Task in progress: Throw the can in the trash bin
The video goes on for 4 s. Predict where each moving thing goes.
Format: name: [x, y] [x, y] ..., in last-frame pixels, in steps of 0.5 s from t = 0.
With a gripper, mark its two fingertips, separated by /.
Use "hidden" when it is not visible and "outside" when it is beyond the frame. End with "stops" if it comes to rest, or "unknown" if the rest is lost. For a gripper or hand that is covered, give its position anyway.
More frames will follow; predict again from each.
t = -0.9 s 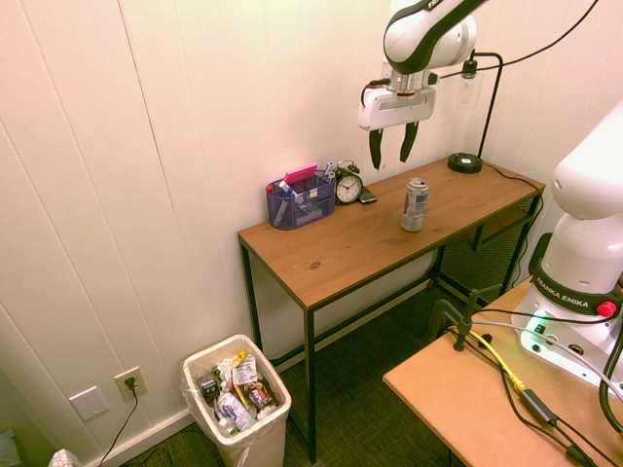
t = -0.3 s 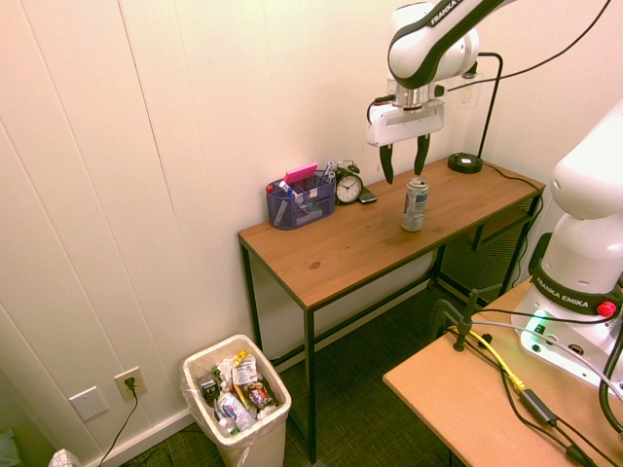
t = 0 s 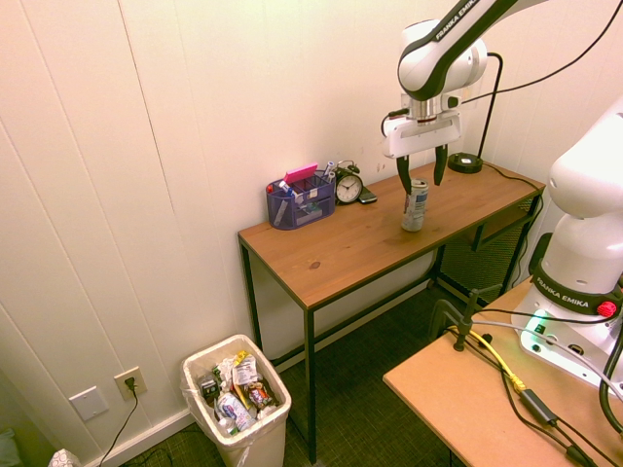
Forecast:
silver drink can: [415, 205] [415, 205] [413, 203] [413, 203] [410, 201] [406, 198] [329, 146] [243, 189] [217, 234]
robot gripper: [409, 194]/[437, 186] [407, 205]/[435, 196] [400, 206]/[428, 197] [402, 208]/[430, 198] [402, 207]/[423, 200] [401, 206]/[416, 201] [322, 159]/[341, 152] [236, 203]/[257, 195] [196, 205]/[223, 194]

